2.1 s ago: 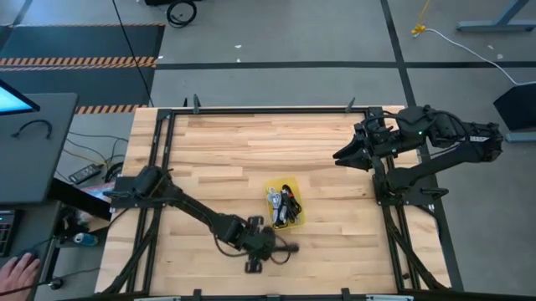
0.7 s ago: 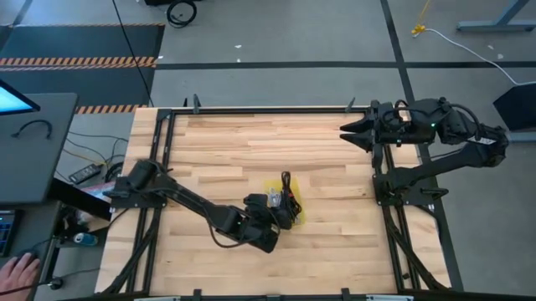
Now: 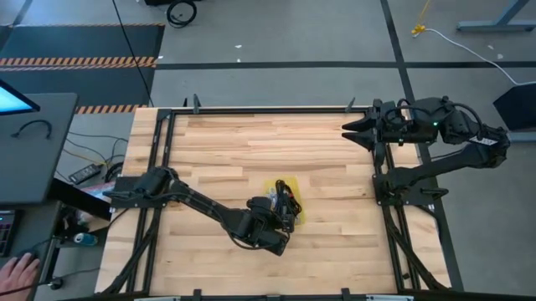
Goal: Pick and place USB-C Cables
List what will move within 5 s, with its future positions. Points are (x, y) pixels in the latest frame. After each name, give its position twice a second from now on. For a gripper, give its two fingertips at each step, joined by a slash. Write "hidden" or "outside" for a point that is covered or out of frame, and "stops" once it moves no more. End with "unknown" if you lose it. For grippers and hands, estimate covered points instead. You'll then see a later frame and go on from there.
robot's left gripper: (278, 214)/(279, 214) (278, 218)/(279, 218) (281, 216)/(286, 216) (280, 212)/(285, 214) (275, 177)/(281, 180) (260, 154)/(266, 158) (260, 161)/(266, 166) (255, 162)/(260, 168) (250, 159)/(255, 165) (245, 158)/(250, 164) (244, 158)/(249, 164)
robot's right gripper: (342, 135)/(342, 128) (342, 135)/(342, 128) (342, 136)/(342, 129) (342, 136)/(342, 129) (341, 161)/(340, 154) (318, 183)/(319, 178) (307, 189)/(310, 183) (293, 195)/(298, 189) (295, 190)/(300, 185) (295, 187)/(301, 182) (293, 192)/(299, 188)

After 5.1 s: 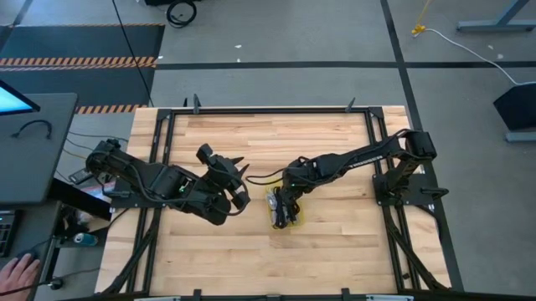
black bundled USB-C cable: (280, 207) (294, 215) (285, 203) (281, 194) (276, 197) (275, 194) (274, 187) stops
yellow plastic tub of cables: (284, 203) (296, 211) (286, 198) (282, 191) (277, 194) (274, 191) (273, 184) stops
robot's left gripper: (244, 158)/(249, 164) (244, 158)/(249, 165) (244, 159)/(249, 165) (244, 159)/(249, 165) (244, 159)/(250, 165) (245, 162)/(251, 167) (245, 162)/(251, 168) (245, 162)/(251, 168) (245, 162)/(251, 168) (232, 164)/(236, 170) (207, 163)/(207, 163)
robot's right gripper: (292, 192)/(298, 188) (294, 190)/(294, 190) (280, 178)/(280, 177) (270, 163)/(270, 163) (263, 183)/(263, 183) (259, 181)/(259, 181) (260, 169)/(260, 169) (259, 169)/(259, 168) (257, 170)/(258, 164) (277, 135)/(277, 130) (373, 97)/(373, 97)

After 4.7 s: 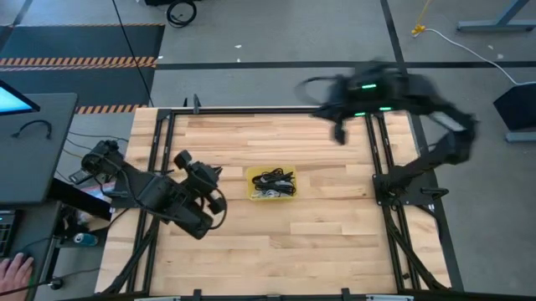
robot's left gripper: (221, 167)/(222, 169) (193, 155)/(193, 155) (182, 169)/(182, 169) (195, 195)/(195, 196) (194, 203)/(194, 205) (193, 182)/(193, 184) (184, 161)/(184, 163) (171, 181)/(170, 182) (179, 191)/(178, 192) (188, 180)/(188, 181) (196, 176)/(196, 178)
robot's right gripper: (306, 118)/(306, 118) (421, 96)/(421, 96) (460, 113)/(460, 113) (456, 108)/(456, 108) (476, 99)/(475, 98) (463, 134)/(462, 132) (453, 132)/(453, 130) (425, 155)/(424, 153) (399, 172)/(398, 171) (382, 165)/(381, 163) (374, 155)/(374, 154)

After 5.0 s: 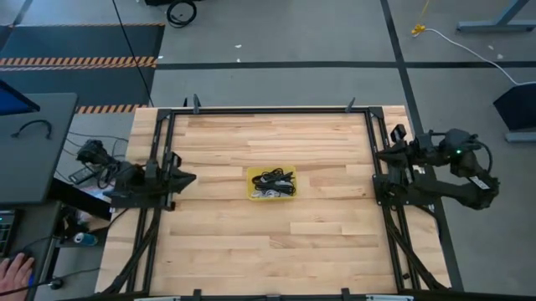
robot's left gripper: (196, 176)/(196, 178) (196, 177)/(196, 178) (199, 179)/(198, 180) (202, 180)/(202, 181) (202, 178)/(202, 179) (203, 180)/(203, 181) (205, 189)/(205, 191) (205, 189)/(204, 190) (206, 183)/(206, 183) (206, 185)/(206, 186) (208, 192)/(208, 192)
robot's right gripper: (374, 155)/(374, 154) (346, 159)/(346, 158) (336, 161)/(337, 160) (336, 171)/(336, 169) (336, 168)/(336, 167) (337, 168)/(337, 167) (337, 167)/(337, 166) (337, 167)/(337, 167) (337, 163)/(337, 163) (336, 165)/(336, 164) (336, 168)/(336, 168)

